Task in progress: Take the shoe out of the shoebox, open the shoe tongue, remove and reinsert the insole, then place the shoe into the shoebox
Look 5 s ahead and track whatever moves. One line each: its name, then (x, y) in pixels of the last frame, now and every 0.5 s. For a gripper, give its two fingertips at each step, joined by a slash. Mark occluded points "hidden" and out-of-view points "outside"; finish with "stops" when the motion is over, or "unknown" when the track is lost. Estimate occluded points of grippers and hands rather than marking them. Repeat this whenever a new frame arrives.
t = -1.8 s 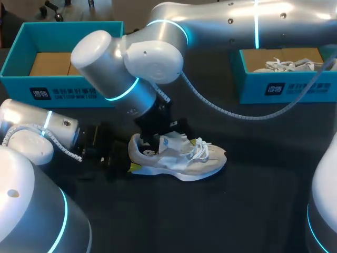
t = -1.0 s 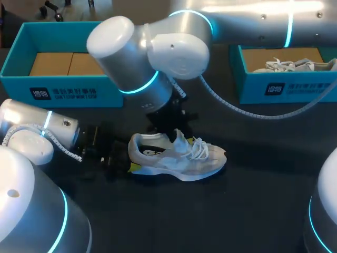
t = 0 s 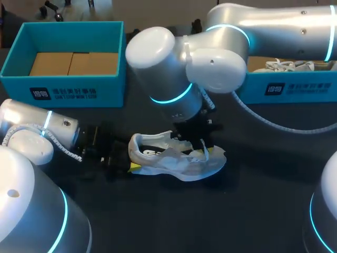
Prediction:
robot's right gripper: (205, 152)/(210, 151) (209, 156)/(219, 154) (204, 151)/(231, 148) (202, 138)/(230, 136) (191, 122)/(218, 119) (183, 112)/(190, 110) (169, 113)/(169, 112) (150, 129)/(150, 129) (144, 141)/(144, 141) (156, 141)/(156, 141) (159, 141)/(159, 141)

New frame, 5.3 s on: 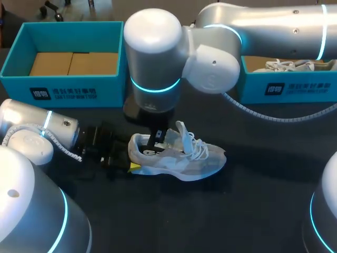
robot's right gripper: (160, 143)/(160, 143) (162, 142)/(162, 142) (162, 148)/(162, 148) (164, 151)/(164, 151) (162, 154)/(163, 148) (161, 158)/(163, 149) (157, 162)/(159, 156) (157, 163)/(157, 162) (163, 160)/(163, 160) (167, 153)/(167, 153) (166, 145)/(166, 145)

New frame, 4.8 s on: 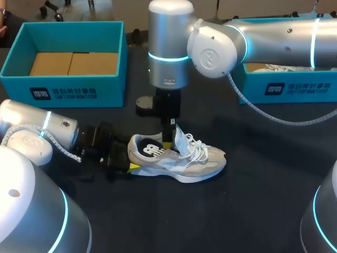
black insole with white logo: (177, 157) (176, 154) (174, 152) (173, 150) (172, 150) (172, 149) (171, 149) (169, 148) (171, 150) stops
robot's right gripper: (167, 148)/(167, 148) (165, 141)/(165, 141) (161, 137)/(161, 137) (159, 138)/(159, 138) (154, 136)/(154, 136) (150, 134)/(150, 134) (146, 132)/(146, 132) (140, 129)/(140, 129) (143, 132)/(142, 128) (151, 125)/(149, 119) (160, 120)/(155, 112)

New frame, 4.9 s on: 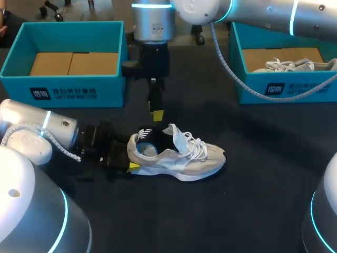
black insole with white logo: (172, 149) (172, 149) (172, 149) (172, 149) (172, 149) (172, 149) (168, 145) (164, 141) (159, 137) (156, 136) (155, 137)
robot's right gripper: (158, 120)/(154, 113) (160, 122)/(154, 111) (158, 117)/(154, 113) (156, 121)/(155, 121) (149, 128)/(150, 129) (149, 134)/(149, 136) (150, 136)/(150, 137) (149, 126)/(149, 126) (144, 120)/(143, 120) (146, 111)/(145, 110) (147, 101)/(149, 99)

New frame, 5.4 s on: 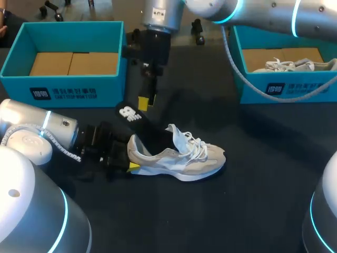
robot's right gripper: (143, 111)/(149, 106) (141, 119)/(151, 111) (142, 123)/(146, 120) (134, 123)/(134, 123) (139, 122)/(139, 122) (141, 118)/(149, 112) (139, 121)/(152, 113) (138, 125)/(149, 117) (138, 127)/(145, 121) (137, 125)/(143, 119) (136, 124)/(139, 121)

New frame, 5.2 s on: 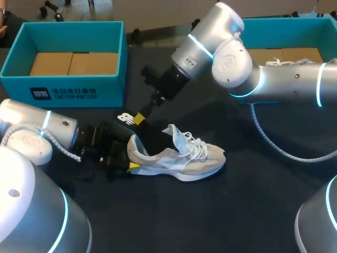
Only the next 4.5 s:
black insole with white logo: (154, 140) (153, 140) (153, 141) (154, 141) (154, 142) (153, 141) (151, 126) (152, 99) (156, 81) (157, 76)
robot's right gripper: (136, 123)/(137, 122) (134, 124)/(135, 124) (134, 124)/(134, 124) (137, 126)/(137, 126) (138, 131)/(137, 129) (134, 133)/(134, 133) (134, 112)/(134, 112) (136, 85)/(136, 84) (138, 66)/(138, 66) (140, 66)/(140, 66)

